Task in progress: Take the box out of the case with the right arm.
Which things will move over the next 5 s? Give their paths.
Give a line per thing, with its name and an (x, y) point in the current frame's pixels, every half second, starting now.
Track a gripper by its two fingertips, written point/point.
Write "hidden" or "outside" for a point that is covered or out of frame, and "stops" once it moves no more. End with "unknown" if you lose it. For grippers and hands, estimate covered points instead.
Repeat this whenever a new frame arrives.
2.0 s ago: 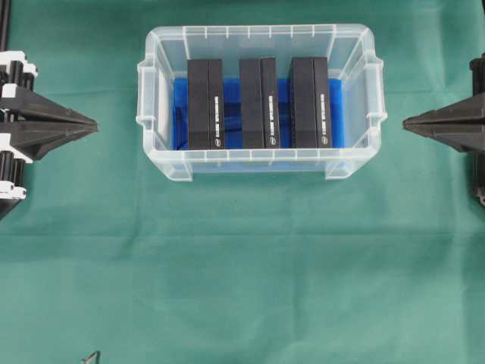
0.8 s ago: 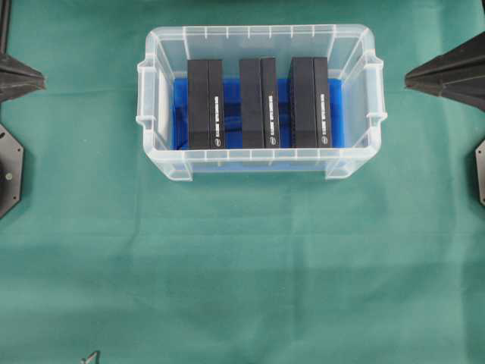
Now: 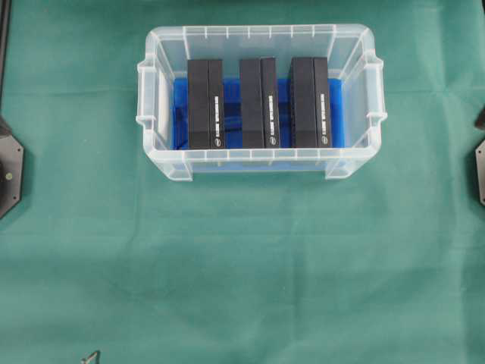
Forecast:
robot's right gripper: (482, 129)/(483, 127) outside outside outside (480, 83)/(481, 82) (471, 65)/(473, 65) (447, 59)/outside (448, 56)/outside (450, 60)/outside (336, 56)/(397, 54) (243, 56)/(303, 52)

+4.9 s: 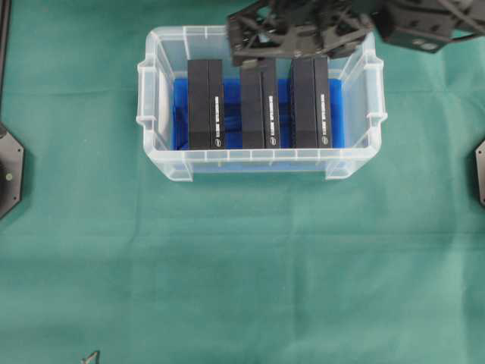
robot's right gripper: (254, 57)/(315, 53) (230, 60)/(290, 56) (229, 63)/(289, 57) (229, 63)/(289, 57) (229, 63)/(289, 58) (229, 64)/(289, 59) (229, 64)/(289, 59) (228, 67)/(288, 62) (230, 74)/(288, 68) (231, 93)/(284, 88) (235, 109)/(286, 104)

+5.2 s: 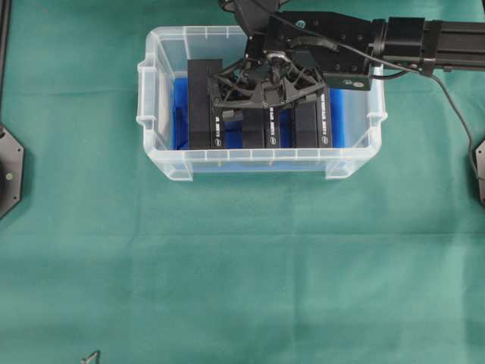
black camera box: (259, 105) (260, 105) (261, 105) (263, 97) (269, 79) (276, 61) (277, 58) (277, 59) (277, 59) (277, 58) (278, 69)
robot's right gripper: (235, 110)/(286, 106) (234, 110)/(282, 108) (240, 110)/(277, 109) (243, 107)/(280, 105) (244, 79)/(287, 77) (252, 44)/(302, 44) (254, 44)/(304, 43) (254, 44)/(304, 44) (253, 44)/(303, 44) (254, 43)/(304, 43) (252, 49)/(303, 50)

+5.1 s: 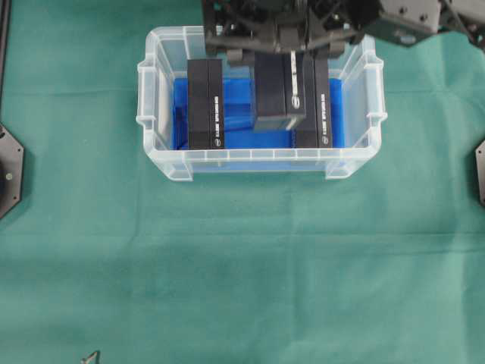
black camera box: (278, 71) (283, 151) (287, 218) (289, 232) (279, 245) (279, 246) (274, 248) stops
robot's right gripper: (253, 54)/(303, 55) (252, 127)/(304, 128) (260, 219)/(314, 219) (261, 225)/(315, 224) (254, 238)/(301, 237) (259, 242)/(299, 241) (256, 244)/(293, 245) (247, 246)/(298, 248) (250, 238)/(305, 240) (249, 222)/(311, 223) (270, 217)/(333, 218)

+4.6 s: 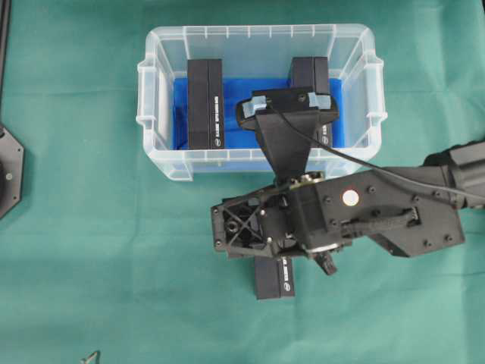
robot's right gripper: (249, 222)/(311, 222) (285, 215)/(347, 216) (387, 206)/(450, 211) (426, 198)/outside (417, 164)/(479, 165) (418, 93)/(479, 92) (413, 89)/(472, 88) (395, 84)/(453, 84) (311, 70)/(368, 70) (207, 77)/(265, 74) (165, 84)/(222, 81)

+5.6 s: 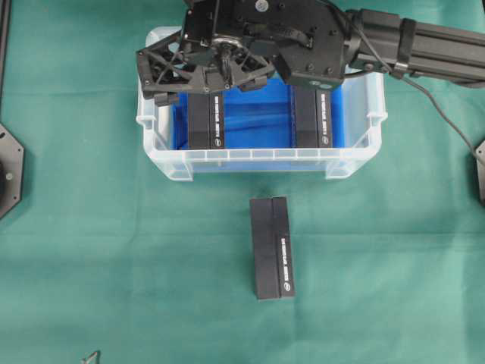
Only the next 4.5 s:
robot's right gripper: (167, 85)/(228, 82) (168, 85)/(228, 82) (167, 85)/(228, 82) (164, 85)/(224, 82) (165, 83)/(225, 80) (174, 90)/(231, 87) (176, 98)/(229, 95) (179, 106)/(231, 104) (180, 111)/(231, 109) (187, 111)/(224, 112)

